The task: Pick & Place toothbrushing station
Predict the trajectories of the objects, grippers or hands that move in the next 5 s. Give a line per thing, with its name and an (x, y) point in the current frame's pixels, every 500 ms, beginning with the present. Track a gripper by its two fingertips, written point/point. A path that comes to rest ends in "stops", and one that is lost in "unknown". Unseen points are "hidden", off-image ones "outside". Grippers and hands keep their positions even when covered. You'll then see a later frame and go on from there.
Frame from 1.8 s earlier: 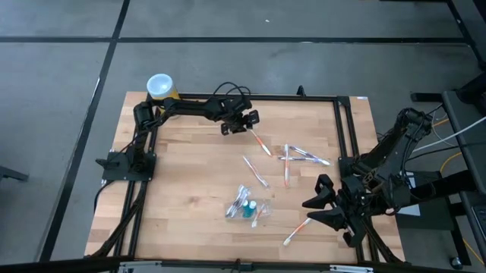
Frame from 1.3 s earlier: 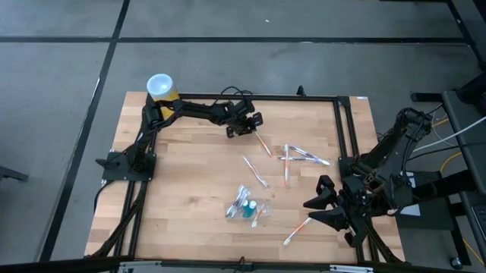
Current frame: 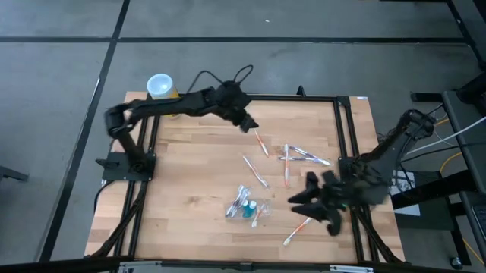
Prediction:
robot's left gripper: (257, 125)/(258, 126) (235, 140)/(235, 142) (229, 159)/(230, 161) (225, 166)/(225, 168) stops
robot's right gripper: (289, 207)/(286, 200) (280, 193)/(282, 188) (274, 187)/(278, 184) (270, 187)/(275, 183) (268, 191)/(273, 187) (267, 188)/(269, 186) (266, 189)/(266, 189) (263, 191)/(264, 191) (258, 181)/(263, 176) (256, 178)/(260, 174) (255, 178)/(259, 174)

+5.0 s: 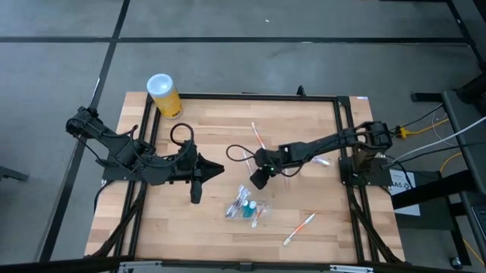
grey and white toothbrush: (250, 168) (249, 170) (249, 173) (261, 168) (291, 214) (281, 216) (271, 210) (269, 210) (267, 210) (267, 210) (270, 212)
robot's left gripper: (224, 167)/(224, 169) (222, 171)/(223, 173) (221, 172)/(221, 174) (211, 169)/(211, 171) (201, 169)/(201, 171) (196, 173)/(196, 175) (192, 178)/(192, 180) (187, 180)/(188, 182) (184, 182)/(183, 184) (179, 182)/(179, 185) (179, 181)/(179, 184)
robot's right gripper: (255, 178)/(259, 174) (254, 181)/(257, 178) (255, 179)/(255, 179) (270, 179)/(270, 179) (301, 218)/(301, 218) (290, 219)/(290, 219) (281, 212)/(282, 212) (280, 216)/(280, 216) (274, 212)/(274, 212) (276, 212)/(276, 212) (279, 219)/(279, 219)

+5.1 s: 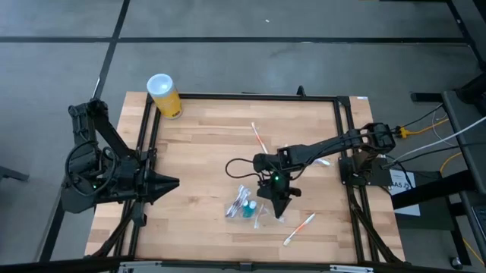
robot's right gripper: (277, 218)/(277, 218) (267, 208)/(270, 208) (256, 186)/(259, 186) (264, 190)/(264, 190) (267, 198)/(267, 198) (268, 202)/(268, 202) (270, 202)/(270, 202) (294, 195)/(294, 195) (305, 192)/(305, 192) (302, 213)/(302, 213) (312, 231)/(312, 231)

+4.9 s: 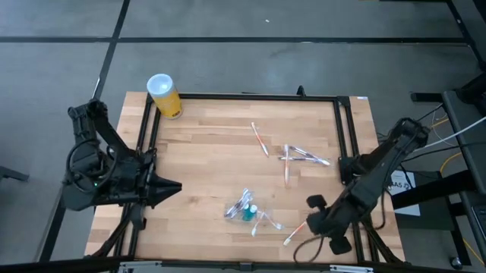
robot's left gripper: (182, 185)/(182, 188) (194, 191)/(194, 193) (196, 190)/(196, 192) (196, 187)/(196, 189) (200, 184)/(200, 186) stops
robot's right gripper: (316, 235)/(316, 235) (308, 226)/(307, 224) (308, 230)/(305, 223) (302, 234)/(299, 227) (296, 235)/(293, 228) (292, 231)/(292, 231) (287, 233)/(287, 233) (284, 235)/(283, 231) (280, 235)/(278, 229) (279, 237)/(277, 231) (279, 237)/(278, 236)

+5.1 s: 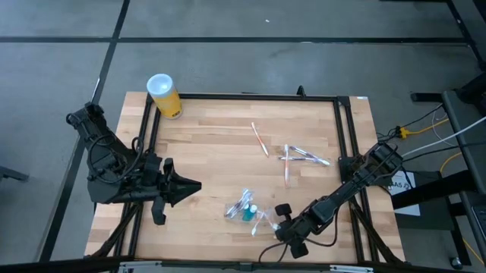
orange and white toothbrush: (292, 226) (290, 213) (289, 200) (288, 187) (274, 189) (265, 196) (260, 205) (260, 212) (262, 217) stops
robot's left gripper: (202, 185)/(201, 187) (202, 185)/(201, 187) (202, 185)/(201, 187) (202, 189)/(201, 191) (204, 193)/(204, 195) (221, 199)/(221, 201) (223, 200)/(223, 202) (222, 202)/(222, 204) (222, 202)/(222, 204) (222, 201)/(223, 203) (223, 192)/(224, 194)
robot's right gripper: (279, 237)/(279, 236) (277, 242)/(277, 242) (280, 209)/(280, 209) (279, 176)/(279, 176) (267, 179)/(267, 179) (260, 181)/(260, 181) (252, 192)/(252, 192) (262, 204)/(262, 204) (270, 217)/(269, 216) (270, 191)/(269, 188) (251, 165)/(253, 161)

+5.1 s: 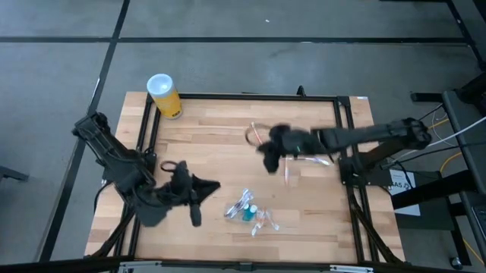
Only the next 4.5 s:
orange and white toothbrush: (260, 140) (260, 140) (260, 140) (260, 140) (260, 140) (264, 139) (264, 137) (265, 160) (265, 186) (261, 204)
robot's left gripper: (220, 184)/(221, 186) (198, 164)/(198, 166) (208, 144)/(209, 146) (212, 144)/(212, 145) (212, 144)/(213, 145) (213, 146)/(214, 148) (212, 149)/(213, 151) (186, 150)/(187, 152) (188, 155)/(188, 157) (195, 169)/(196, 171)
robot's right gripper: (256, 149)/(258, 146) (258, 128)/(261, 126) (255, 127)/(257, 125) (254, 125)/(256, 123) (253, 124)/(255, 122) (252, 127)/(255, 125) (250, 126)/(250, 126) (258, 134)/(258, 133) (260, 173)/(260, 173) (255, 193)/(255, 193)

